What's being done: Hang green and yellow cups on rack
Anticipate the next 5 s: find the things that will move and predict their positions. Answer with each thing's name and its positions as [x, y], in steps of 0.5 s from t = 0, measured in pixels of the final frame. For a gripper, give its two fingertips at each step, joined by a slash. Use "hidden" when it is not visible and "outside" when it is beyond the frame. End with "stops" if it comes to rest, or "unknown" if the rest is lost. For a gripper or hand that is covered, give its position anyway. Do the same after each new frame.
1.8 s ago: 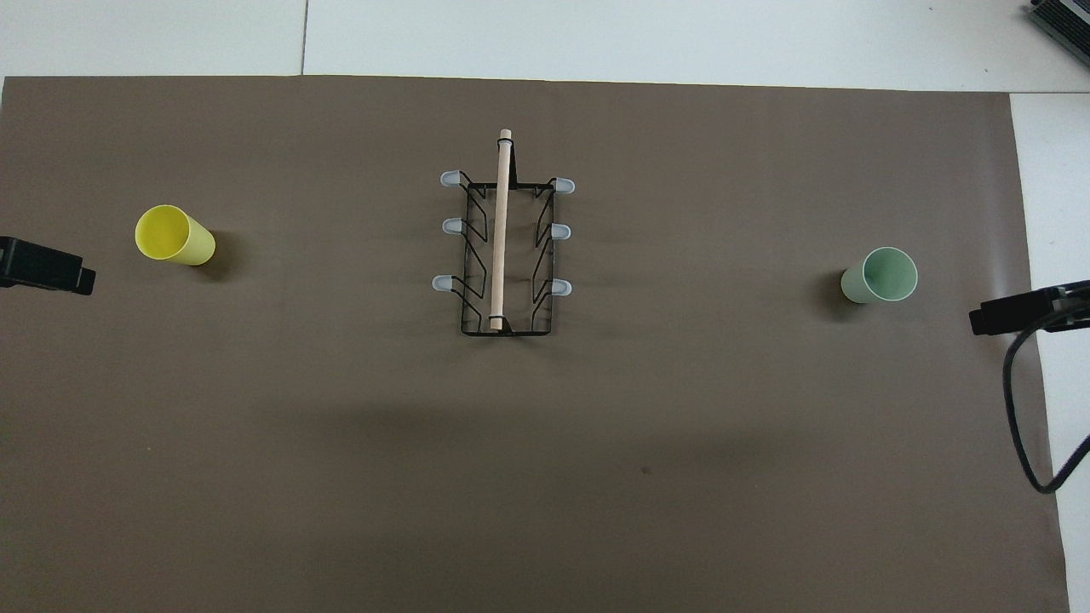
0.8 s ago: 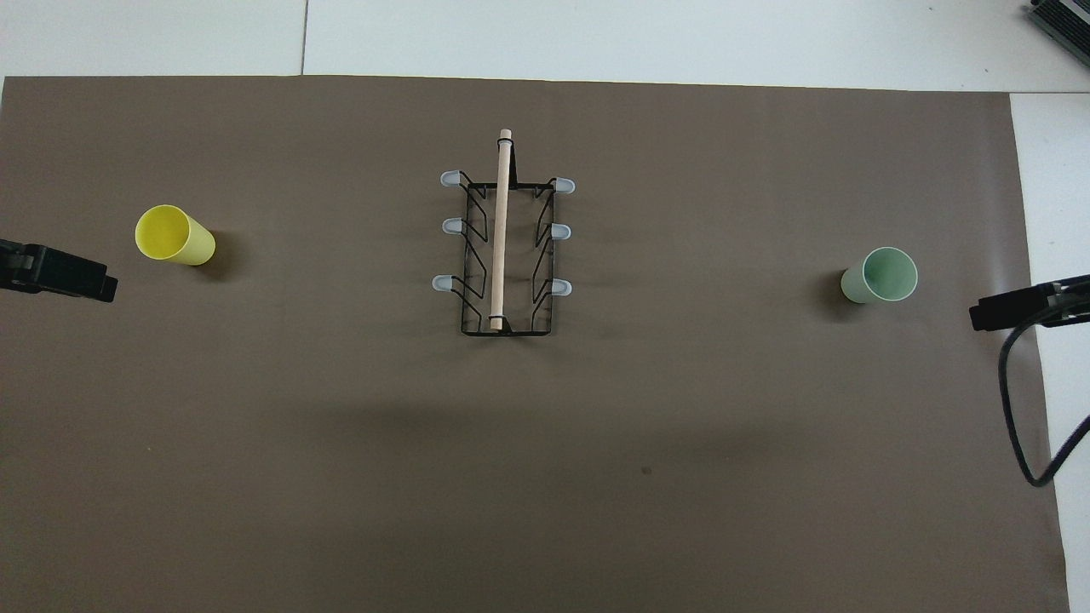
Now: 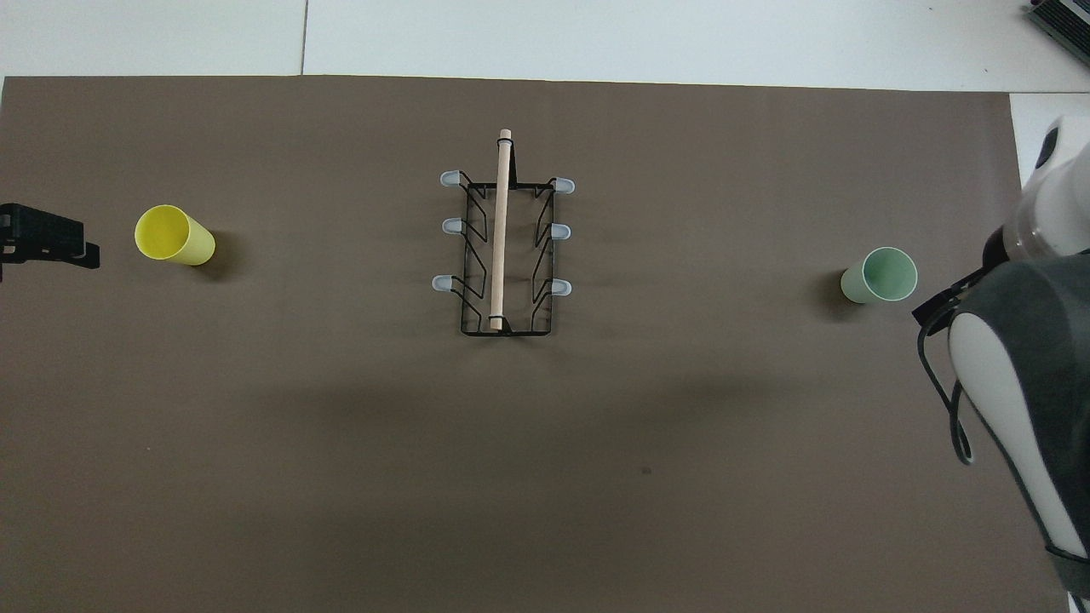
robot's left gripper: [87, 257]/outside [95, 212]/[35, 265] [88, 152]/[74, 228] [84, 162]/[86, 237] [81, 186]/[89, 252] [96, 195]/[106, 256] [127, 205]/[139, 262] [145, 221]/[167, 274] [158, 216]/[191, 262] [169, 211]/[204, 255] [175, 208]/[207, 246]
robot's right gripper: [1022, 279]/[938, 318] [991, 266]/[929, 326] [975, 255]/[947, 327] [914, 235]/[910, 308] [869, 235]/[876, 300] [848, 246]/[855, 306] [843, 253]/[854, 311] [852, 246]/[868, 302] [873, 242]/[889, 298] [884, 251]/[896, 293] [884, 253]/[894, 290]

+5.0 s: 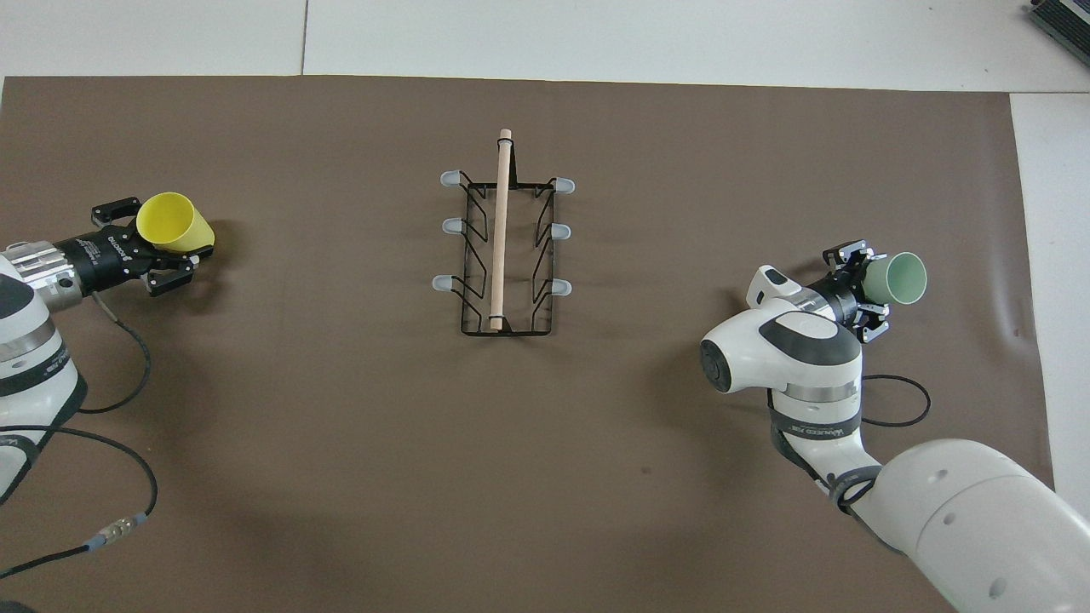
yellow cup: [177, 223] [168, 200] [132, 183] [103, 173] [121, 176] [214, 180] [278, 178] [344, 192] [396, 224] [411, 230] [418, 231]
green cup: [894, 279] [889, 278] [890, 258] [891, 242] hidden hidden [756, 194] [677, 175] [637, 193] [615, 216] [599, 235]
robot's left gripper: [174, 208]/[207, 247] [166, 184]/[195, 218] [121, 158]/[145, 202] [78, 145]/[96, 197] [138, 141]/[131, 194] [210, 140]/[182, 186] [295, 133]/[260, 170] [363, 158]/[325, 184] [417, 193]/[377, 212] [430, 209]/[391, 226] [434, 197]/[396, 215]
robot's right gripper: [884, 253]/[894, 290] [881, 251]/[888, 289] [884, 222]/[885, 263] [867, 219]/[853, 261] [871, 233]/[842, 271] [799, 232]/[760, 256] [755, 175]/[713, 192] [670, 150]/[628, 166] [630, 165]/[586, 179] [600, 195]/[556, 209] [604, 209]/[562, 229]

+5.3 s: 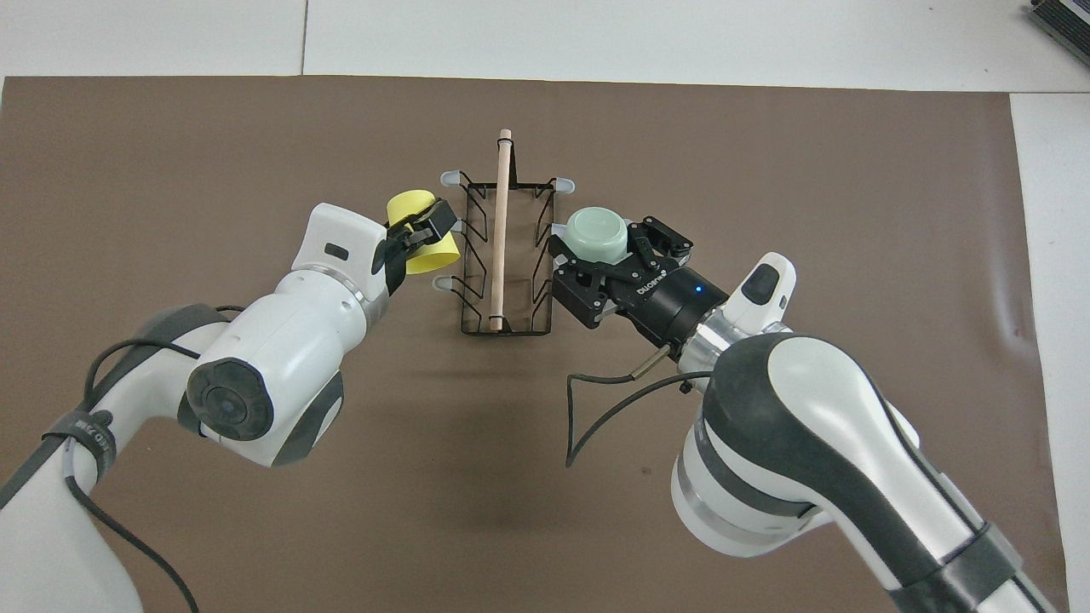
yellow cup: [422, 232] [429, 250] [430, 267] [436, 279] [447, 294] stops
green cup: [594, 243] [582, 260] [575, 274] [567, 280] [565, 282] [557, 287] stops
robot's left gripper: [439, 201]/[401, 219] [438, 225]/[397, 242] [443, 235]/[399, 253] [448, 247]/[405, 264] [456, 262]/[407, 279] [443, 260]/[377, 282] [362, 253]/[288, 266] [235, 246]/[149, 247] [119, 252]/[23, 243] [104, 272]/[9, 263] [102, 277]/[5, 269]
robot's right gripper: [593, 217]/[552, 240] [581, 236]/[544, 263] [570, 243]/[536, 270] [561, 250]/[527, 278] [558, 253]/[526, 281] [548, 256]/[519, 285] [545, 262]/[517, 291] [561, 259]/[519, 301] [569, 266]/[526, 306] [592, 280]/[548, 315] [621, 294]/[572, 326]

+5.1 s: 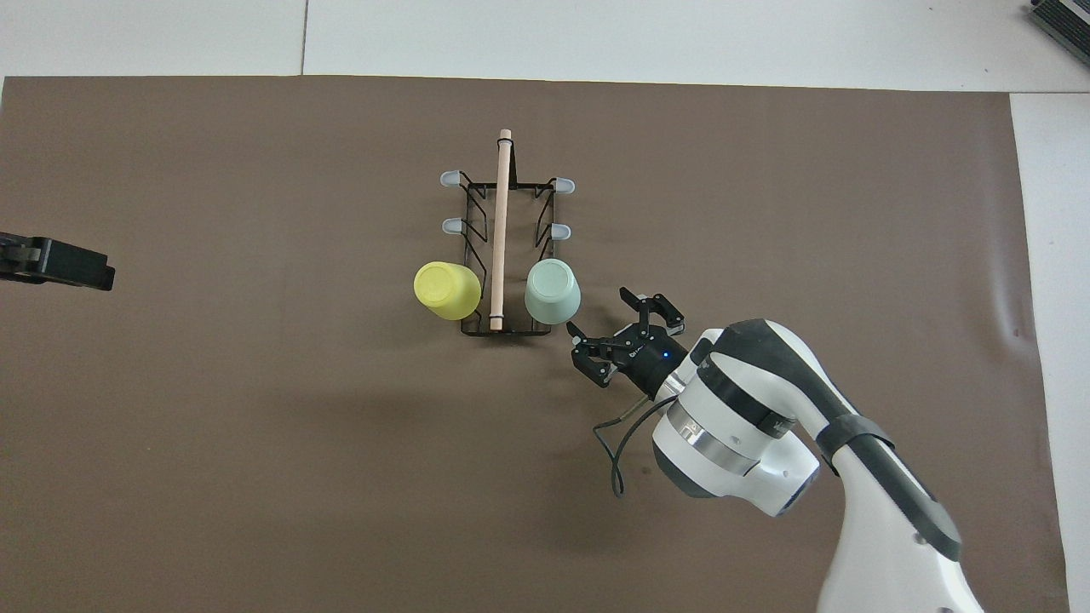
robot's right gripper: [623, 296]/[574, 327] [658, 270]/[611, 312] [714, 214]/[675, 268] [754, 171]/[727, 234] [810, 177]/[799, 250] [851, 226]/[837, 301] [861, 272]/[819, 329] [922, 288]/[847, 308] [976, 292]/[893, 306] stops

